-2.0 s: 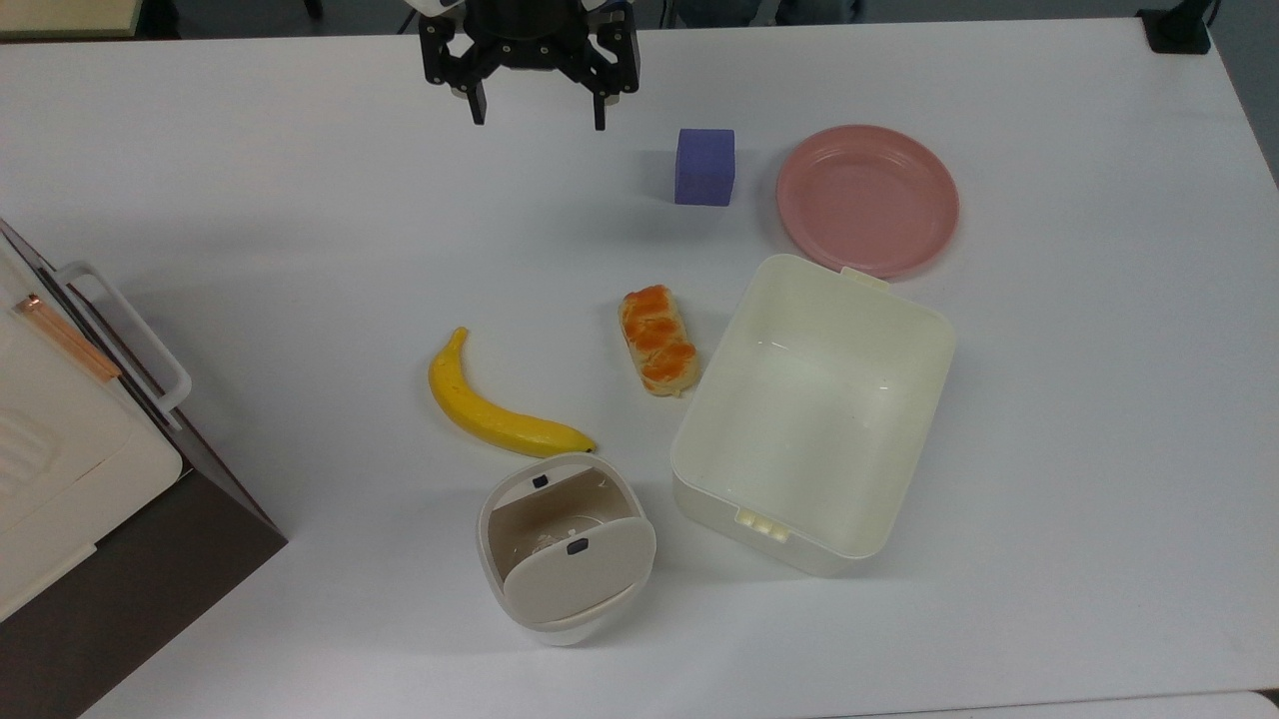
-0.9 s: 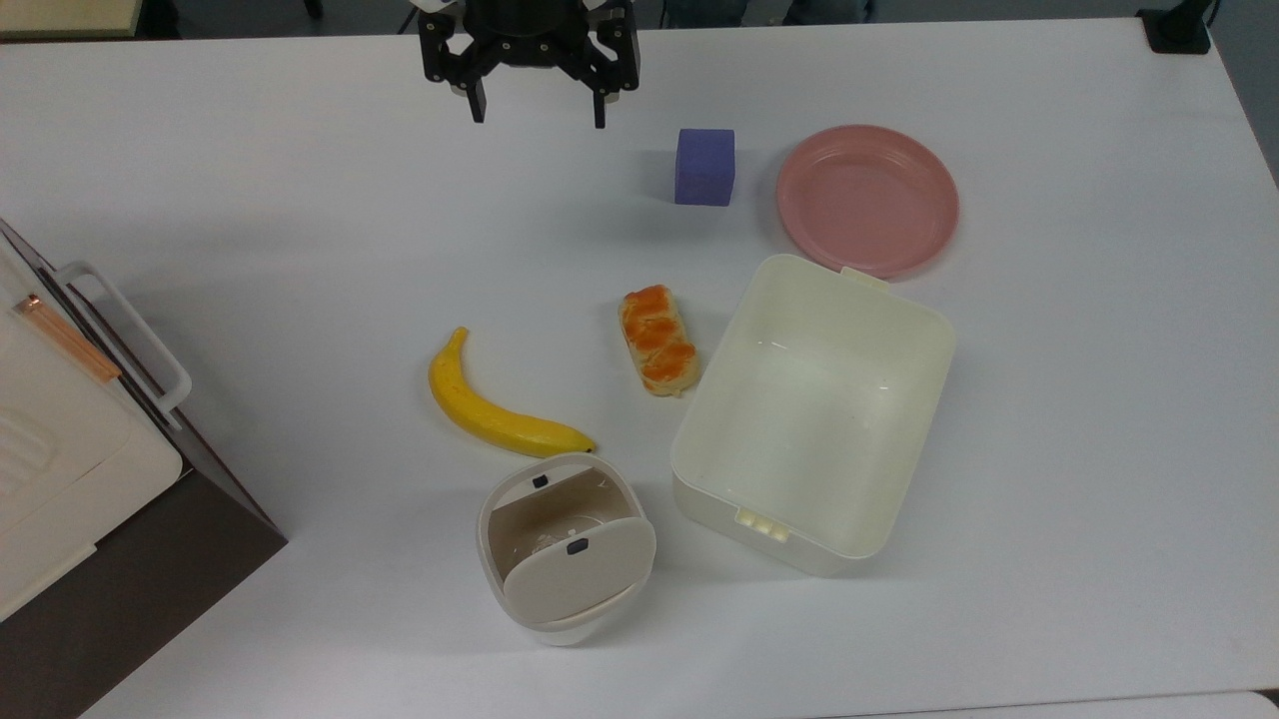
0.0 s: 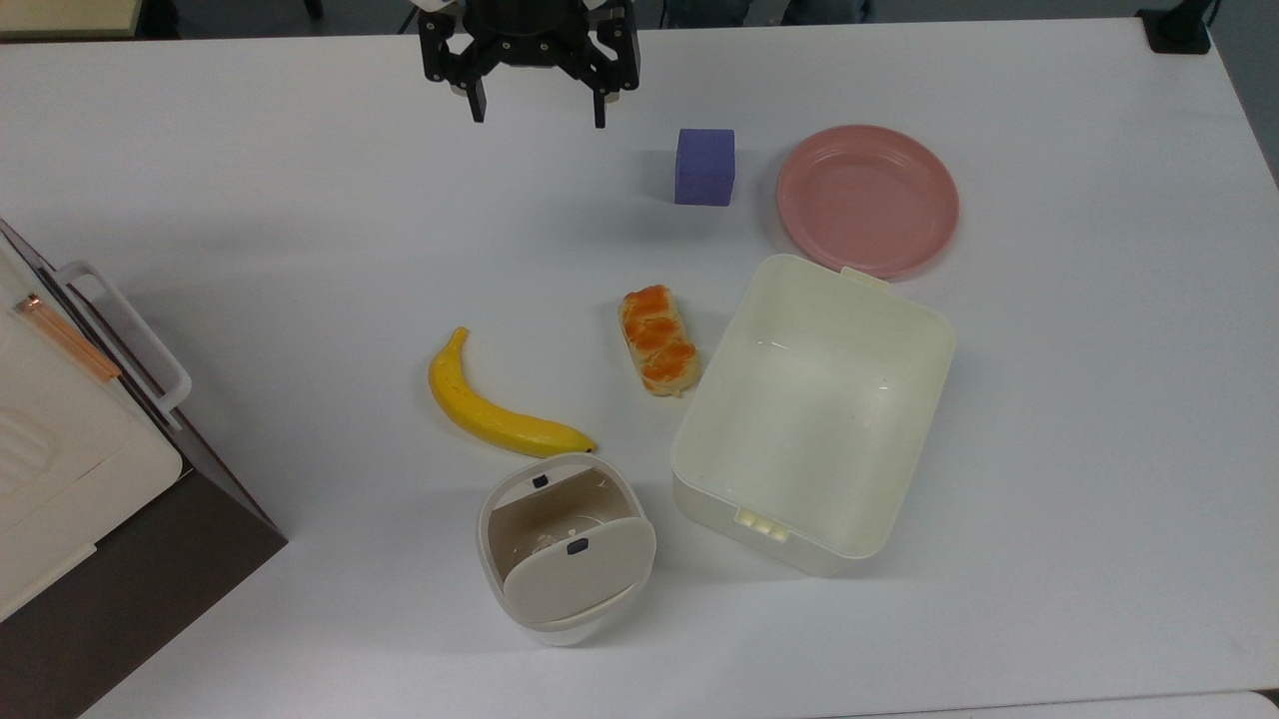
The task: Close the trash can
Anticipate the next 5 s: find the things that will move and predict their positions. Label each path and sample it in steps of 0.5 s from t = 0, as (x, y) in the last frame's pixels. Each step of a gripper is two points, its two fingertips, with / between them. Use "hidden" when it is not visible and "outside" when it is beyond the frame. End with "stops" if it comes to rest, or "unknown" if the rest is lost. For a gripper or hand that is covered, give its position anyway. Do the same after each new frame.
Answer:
small beige trash can: (567, 549) (567, 549) (567, 549) (567, 549) (583, 592) (576, 593) (570, 626) (554, 637) stops
gripper: (485, 115)/(595, 121) (509, 187)/(598, 188) (602, 359)/(615, 358) (572, 503)/(578, 503) (541, 578)/(548, 578) (543, 580)/(550, 581) (521, 581)/(528, 581) (517, 580)/(523, 580) (517, 580)/(523, 580) (520, 592)/(527, 593) (520, 604)/(526, 604)

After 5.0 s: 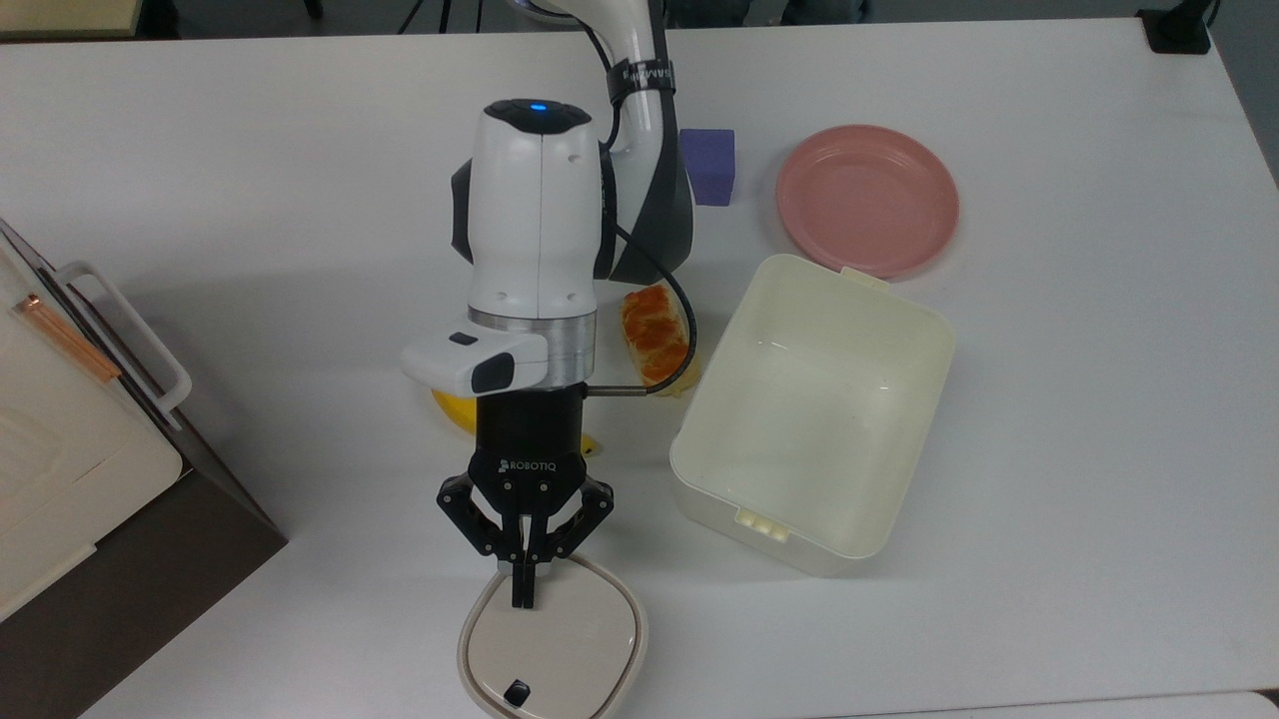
gripper: (520, 603)/(526, 603) (522, 607)/(529, 607) (520, 608)/(527, 609) (513, 610)/(521, 611) (512, 614)/(520, 615) (522, 619)/(530, 620) (523, 619)/(530, 620) (526, 620)/(534, 621) (545, 622)/(553, 624) (560, 623)/(568, 624) (569, 626)/(577, 627)

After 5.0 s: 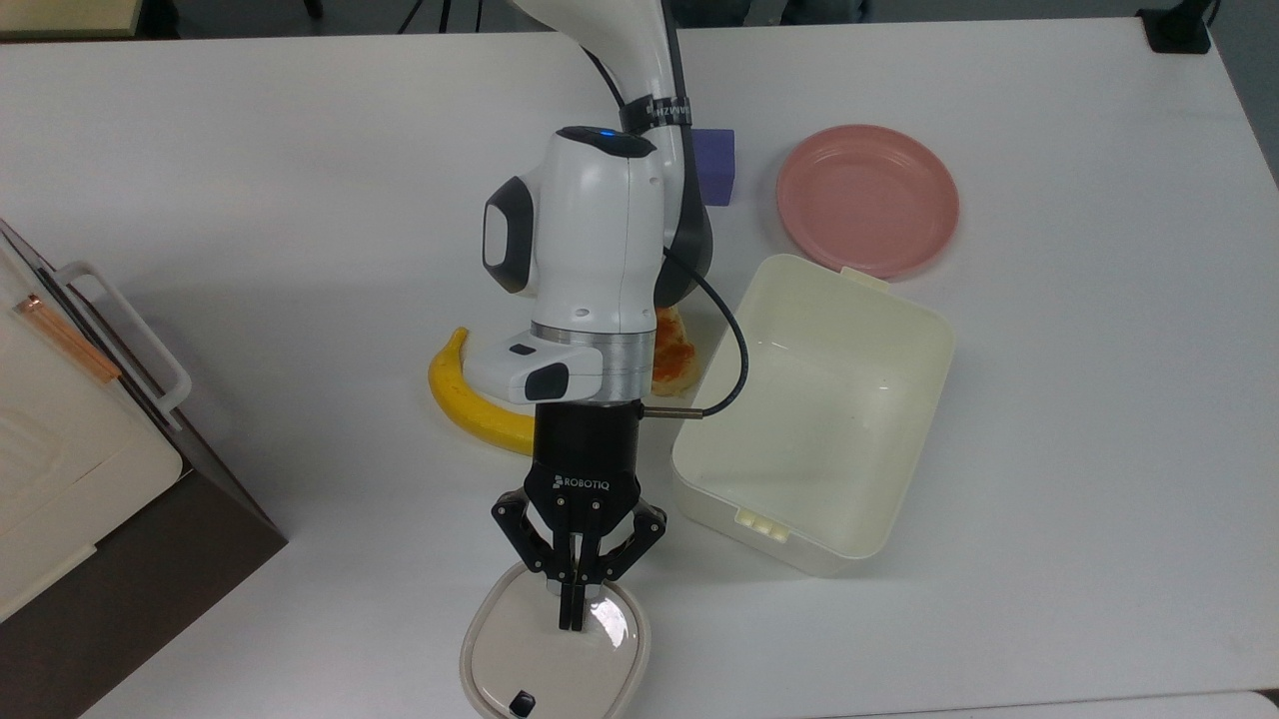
gripper: (569, 626)/(577, 627) (571, 624)/(579, 625) (571, 602)/(579, 604) (545, 592)/(553, 594) (527, 586)/(534, 588) (575, 541)/(582, 543) (600, 446)/(623, 451) (562, 249)/(651, 255) (502, 138)/(614, 147) (500, 100)/(611, 109) unknown

